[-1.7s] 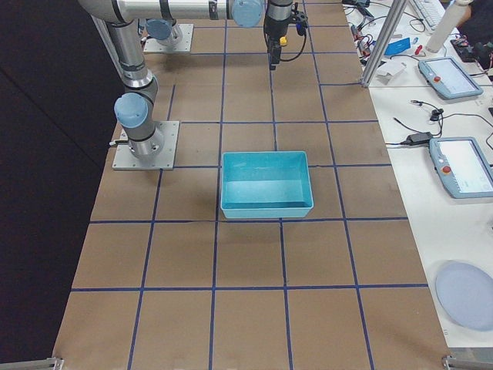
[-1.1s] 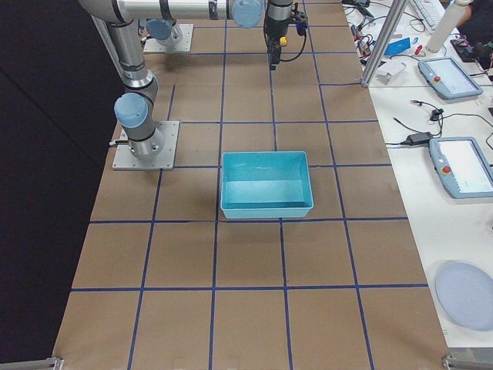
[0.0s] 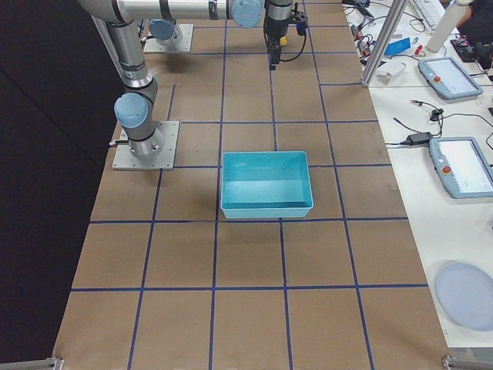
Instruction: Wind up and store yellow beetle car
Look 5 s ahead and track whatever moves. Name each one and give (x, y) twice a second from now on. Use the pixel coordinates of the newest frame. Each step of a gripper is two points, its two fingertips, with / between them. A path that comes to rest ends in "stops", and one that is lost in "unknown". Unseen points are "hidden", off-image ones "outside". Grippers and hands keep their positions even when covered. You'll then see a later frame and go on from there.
robot's left gripper: (275, 9)/(267, 16) (281, 20)/(268, 23) (287, 29)/(272, 30) (289, 35)/(274, 34) (292, 36)/(277, 35) (290, 33)/(276, 32) (289, 34)/(275, 33) (287, 35)/(277, 35) stops

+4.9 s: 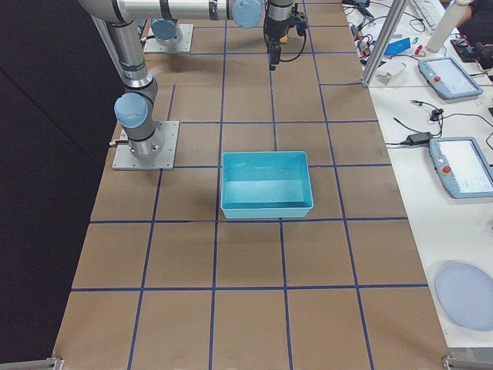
robot's left gripper: (286, 33)/(278, 32) (285, 29)/(278, 29) (285, 28)/(278, 28) (284, 27)/(277, 27) (283, 25)/(276, 25) (283, 24)/(275, 24) (283, 24)/(275, 23) (286, 22)/(272, 21) stops

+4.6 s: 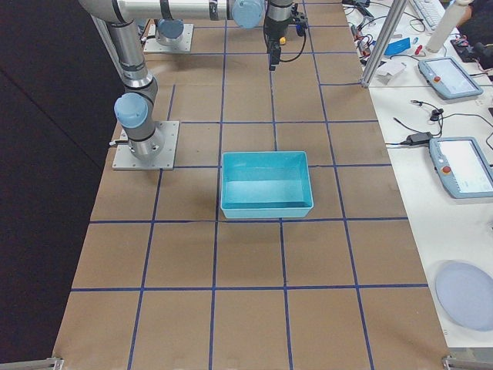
yellow beetle toy car: (282, 38) (282, 48) (283, 59) (284, 71) (285, 84) (286, 91) (287, 96) stops
robot's left gripper: (287, 22)/(272, 21) (287, 22)/(272, 21) (287, 21)/(272, 21) (288, 18)/(273, 18) (289, 12)/(274, 13) (291, 6)/(275, 9) (285, 3)/(272, 9) outside/(267, 3) outside outside outside

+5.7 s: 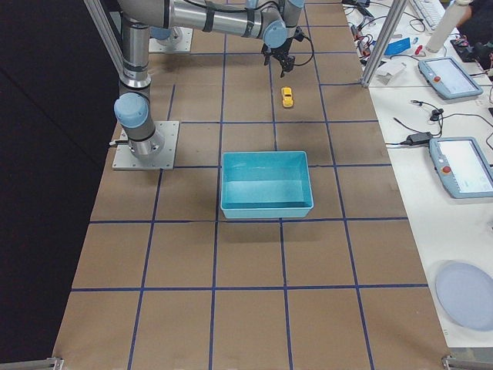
yellow beetle toy car: (287, 96) (287, 96) (287, 96) (287, 96) (287, 96) (287, 96) (288, 95) (289, 93) (292, 86) (292, 89) (288, 103)
robot's right gripper: (266, 65)/(281, 76) (271, 71)/(289, 77) (274, 79)/(293, 82) (275, 86)/(293, 87) (276, 89)/(294, 89) (277, 92)/(294, 92) (279, 95)/(294, 94) (283, 94)/(292, 93) (287, 84)/(296, 84) (289, 85)/(299, 87) (290, 97)/(297, 103)

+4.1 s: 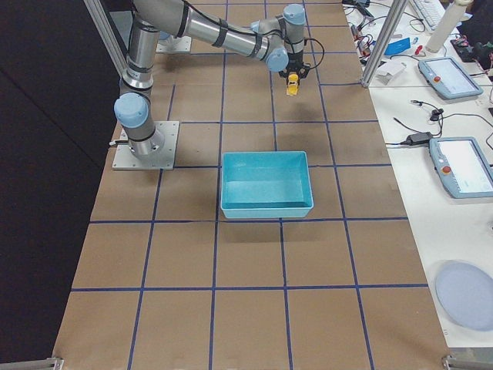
yellow beetle toy car: (293, 84) (291, 92) (285, 110) (277, 138) (269, 161) (264, 173) (260, 183) (258, 185) (255, 188) stops
robot's right gripper: (288, 83)/(298, 84) (290, 87)/(299, 91) (290, 103)/(296, 110) (281, 134)/(285, 143) (271, 156)/(273, 167) (267, 168)/(268, 178) (259, 179)/(260, 188) (256, 183)/(256, 192) (256, 181)/(256, 194) (257, 171)/(258, 190) (260, 161)/(260, 182)

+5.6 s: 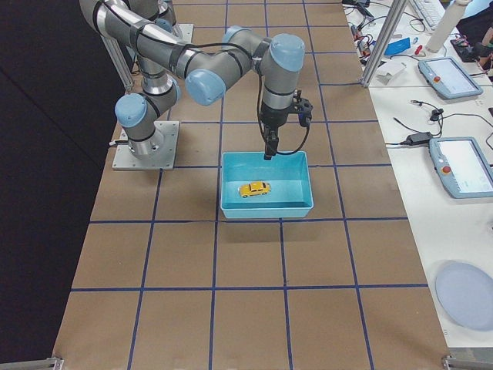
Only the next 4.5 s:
robot's right gripper: (266, 138)/(267, 159) (262, 118)/(263, 139) (269, 91)/(275, 109) (273, 59)/(280, 75) (271, 38)/(276, 54) (267, 30)/(270, 45) (264, 32)/(268, 46) (259, 35)/(262, 49) stops

